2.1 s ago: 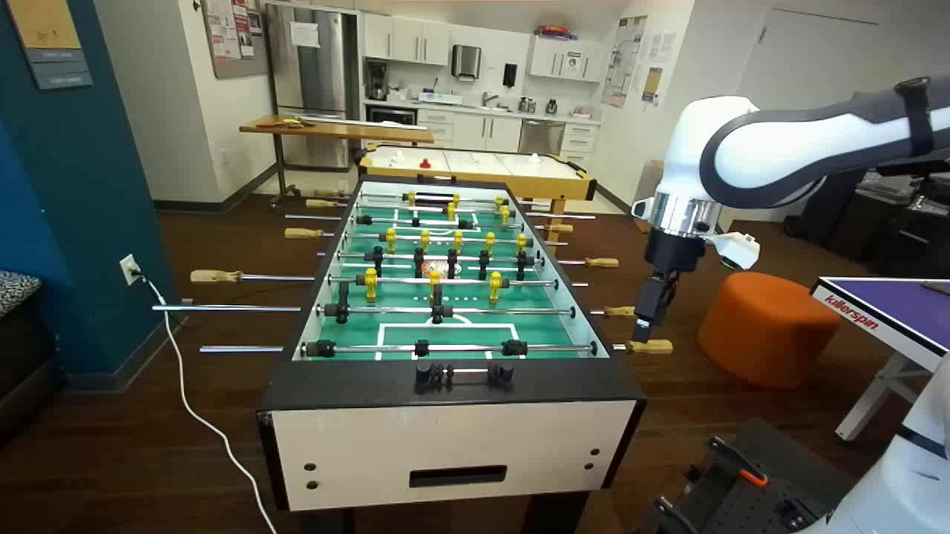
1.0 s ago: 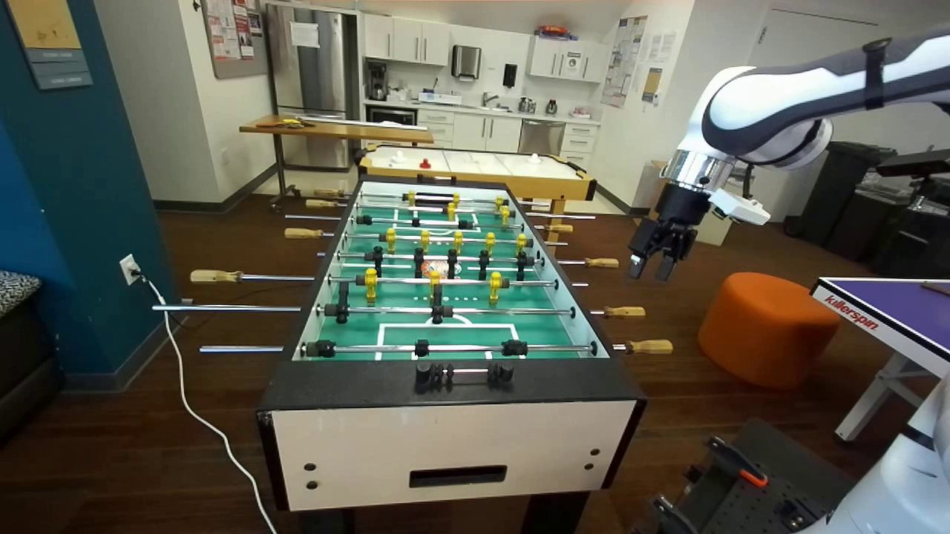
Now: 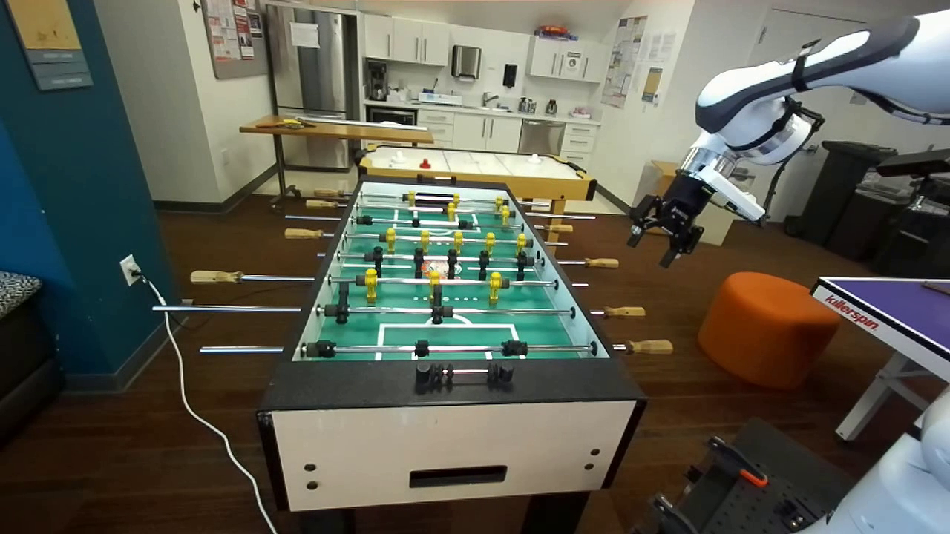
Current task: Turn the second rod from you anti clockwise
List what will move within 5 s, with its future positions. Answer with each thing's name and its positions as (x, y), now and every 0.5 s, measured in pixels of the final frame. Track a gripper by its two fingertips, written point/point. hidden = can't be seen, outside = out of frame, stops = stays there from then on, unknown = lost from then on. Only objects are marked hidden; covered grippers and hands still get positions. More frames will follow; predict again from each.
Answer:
gripper: (661, 265)/(632, 247) (666, 259)/(639, 231) (666, 264)/(644, 233) (663, 266)/(642, 235) (659, 255)/(641, 229) (669, 264)/(648, 245) (669, 264)/(647, 249) (674, 260)/(649, 255) (677, 260)/(651, 260) (673, 257)/(652, 266) (677, 263)/(658, 281)

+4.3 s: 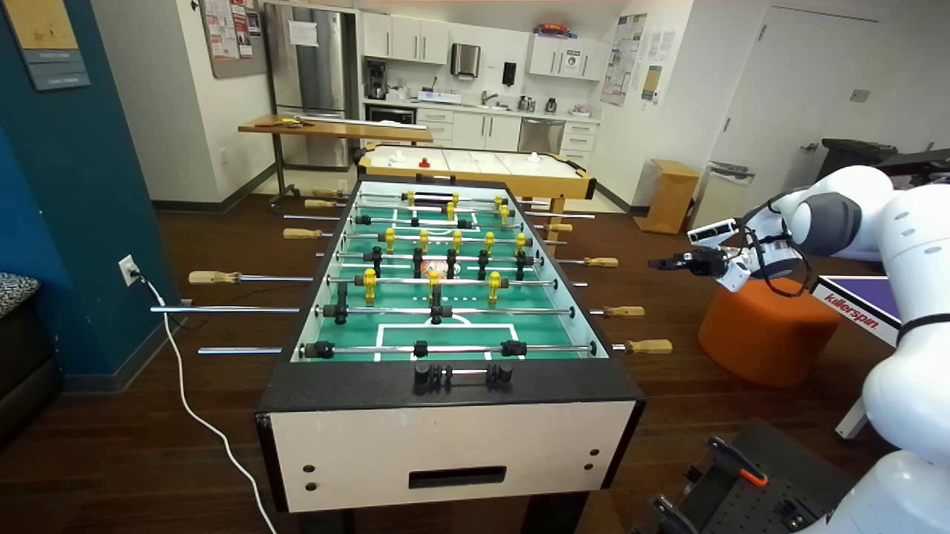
gripper: (673, 259)/(650, 264) (677, 260)/(658, 277) (677, 264)/(658, 282) (674, 277)/(657, 295) (675, 289)/(662, 307) (675, 290)/(663, 308) (667, 294)/(655, 312) (662, 294)/(653, 314) (651, 301)/(644, 321) (644, 298)/(636, 319) (640, 295)/(631, 317)

